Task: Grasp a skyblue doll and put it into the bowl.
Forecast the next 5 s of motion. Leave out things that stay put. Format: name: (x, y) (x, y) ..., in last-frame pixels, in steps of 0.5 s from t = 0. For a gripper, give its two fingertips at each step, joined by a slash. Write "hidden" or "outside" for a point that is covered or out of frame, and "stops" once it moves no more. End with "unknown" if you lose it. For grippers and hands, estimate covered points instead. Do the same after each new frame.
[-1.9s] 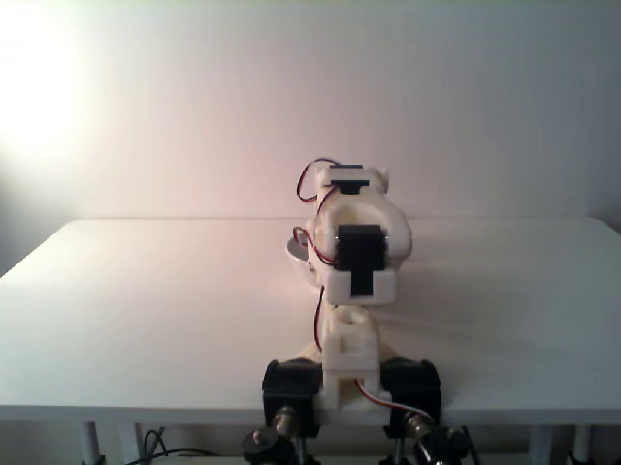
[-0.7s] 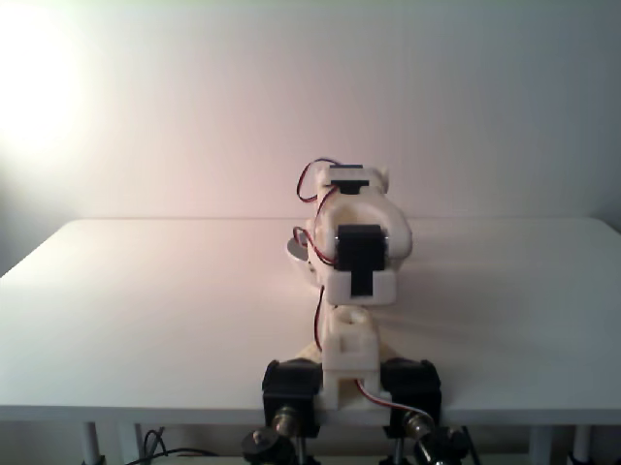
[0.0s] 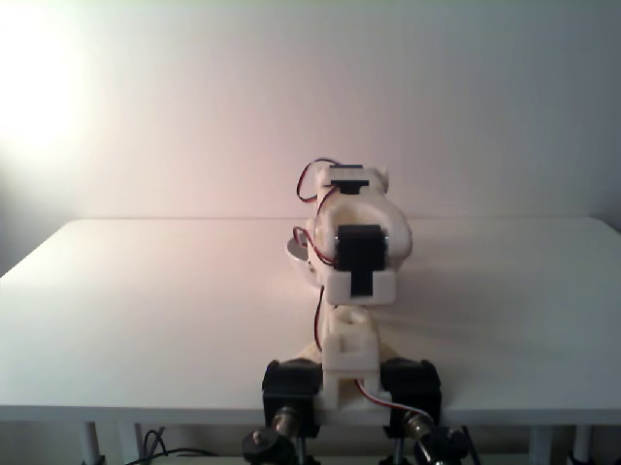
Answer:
white robot gripper: (340, 283)/(349, 283) (340, 283)/(349, 283) (340, 269)/(349, 269) (343, 175)/(352, 175) (343, 142)/(354, 142) (283, 121)/(375, 146) (294, 92)/(381, 105) (309, 100)/(384, 111) (306, 135)/(390, 152) (302, 178)/(393, 203) (304, 197)/(391, 228)

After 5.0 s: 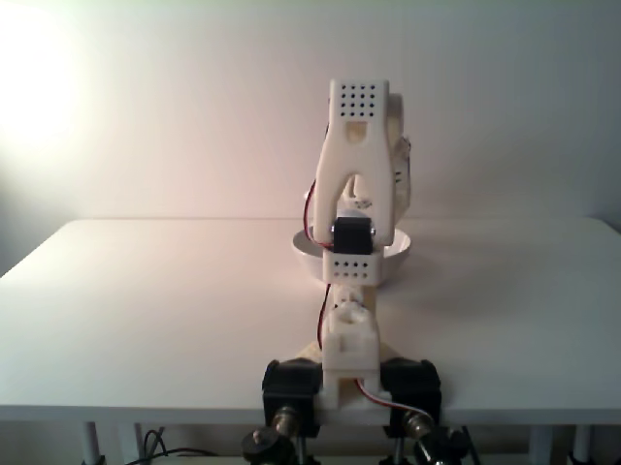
white robot gripper: (304, 197)/(391, 228) (287, 213)/(367, 245) (310, 233)/(365, 246) (327, 239)/(364, 245) (340, 243)/(364, 243) (341, 212)/(366, 213) (340, 174)/(368, 175) (314, 168)/(371, 181) (313, 186)/(378, 205) (319, 207)/(386, 231) (320, 214)/(387, 241)

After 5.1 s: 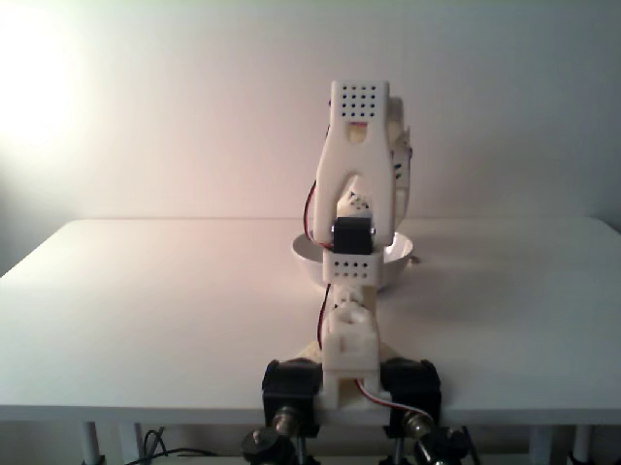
skyblue plush doll: hidden hidden (361, 230) (361, 227) (360, 222) (360, 222) (360, 222) (360, 222) hidden hidden (358, 209)
white robot gripper: (320, 215)/(387, 242) (320, 225)/(384, 249) (322, 219)/(385, 240) (322, 212)/(388, 234) (319, 180)/(392, 206) (318, 147)/(390, 169) (310, 138)/(389, 157) (311, 173)/(390, 195) (315, 207)/(386, 222) (337, 231)/(374, 233) (345, 215)/(371, 215)

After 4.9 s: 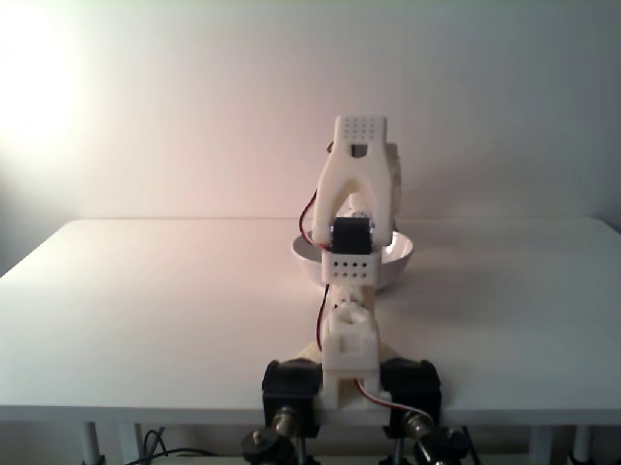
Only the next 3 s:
skyblue plush doll: (359, 219) (352, 168) (349, 159) hidden (328, 203) (338, 237) (344, 257)
white robot gripper: (346, 225)/(373, 226) (339, 174)/(362, 174) (335, 172)/(356, 172) (320, 195)/(352, 200) (282, 182)/(351, 201) (288, 172)/(358, 191) (292, 166)/(363, 185)

